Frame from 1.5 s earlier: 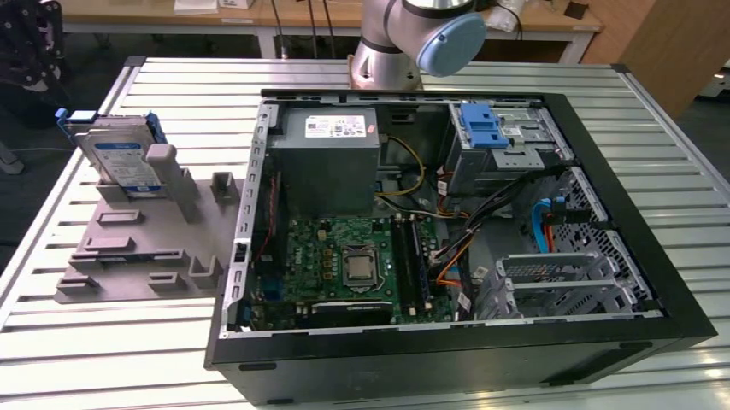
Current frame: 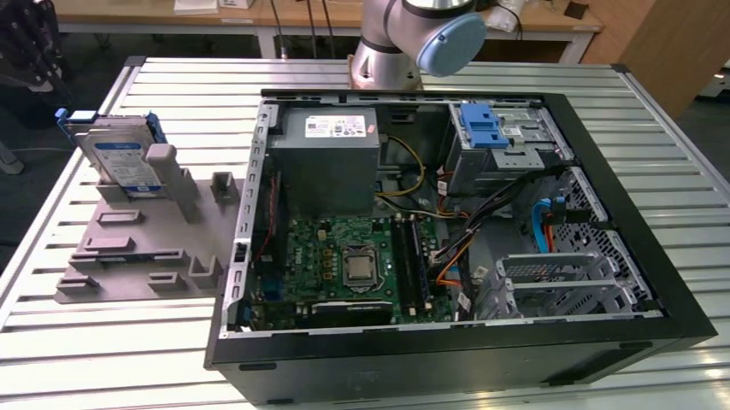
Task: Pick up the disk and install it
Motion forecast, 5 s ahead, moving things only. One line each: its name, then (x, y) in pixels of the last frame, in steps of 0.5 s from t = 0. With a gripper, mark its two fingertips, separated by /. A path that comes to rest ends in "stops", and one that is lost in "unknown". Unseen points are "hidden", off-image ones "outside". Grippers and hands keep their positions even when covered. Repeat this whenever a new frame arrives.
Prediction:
gripper: (60, 101)/(60, 101) (60, 101)/(60, 101) (60, 101)/(60, 101) (61, 100)/(59, 103) (64, 94)/(55, 108) (67, 88)/(51, 112) stops

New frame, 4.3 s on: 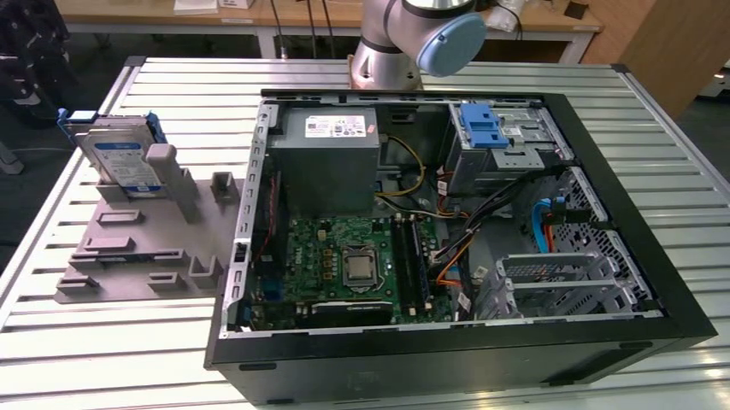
gripper: (68, 84)/(48, 114) (69, 85)/(47, 114) (74, 87)/(52, 116) (78, 92)/(57, 121) (80, 97)/(60, 126) (82, 99)/(62, 128) (85, 102)/(66, 131) (90, 106)/(71, 135) (93, 112)/(75, 140) (95, 120)/(80, 144) (97, 123)/(83, 146)

